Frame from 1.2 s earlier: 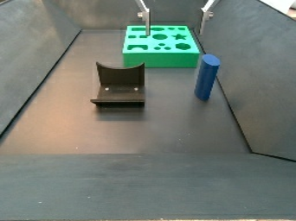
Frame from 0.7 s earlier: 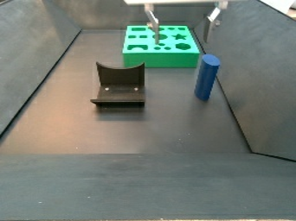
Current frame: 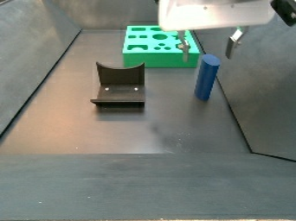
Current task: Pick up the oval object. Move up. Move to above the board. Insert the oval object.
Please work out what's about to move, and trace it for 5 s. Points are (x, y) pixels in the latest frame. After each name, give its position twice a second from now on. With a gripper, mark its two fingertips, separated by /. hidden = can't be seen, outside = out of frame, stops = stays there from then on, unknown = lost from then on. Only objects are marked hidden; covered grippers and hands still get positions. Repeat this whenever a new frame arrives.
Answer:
blue oval peg: (207, 78) (207, 78) (204, 76) (204, 74) (205, 66) (211, 49) (218, 31) (225, 15) (229, 6) hidden hidden
gripper: (188, 60)/(225, 57) (188, 68)/(223, 66) (197, 67)/(213, 67) (196, 65)/(212, 65) (197, 59)/(212, 58) (202, 41)/(220, 40) (210, 18)/(229, 17) outside outside outside outside

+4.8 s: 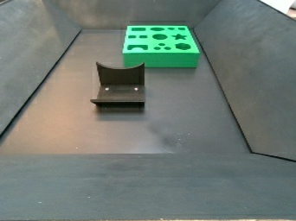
blue oval peg: hidden hidden hidden hidden hidden hidden (164, 3) (163, 3) (162, 4) (160, 6) (160, 8)

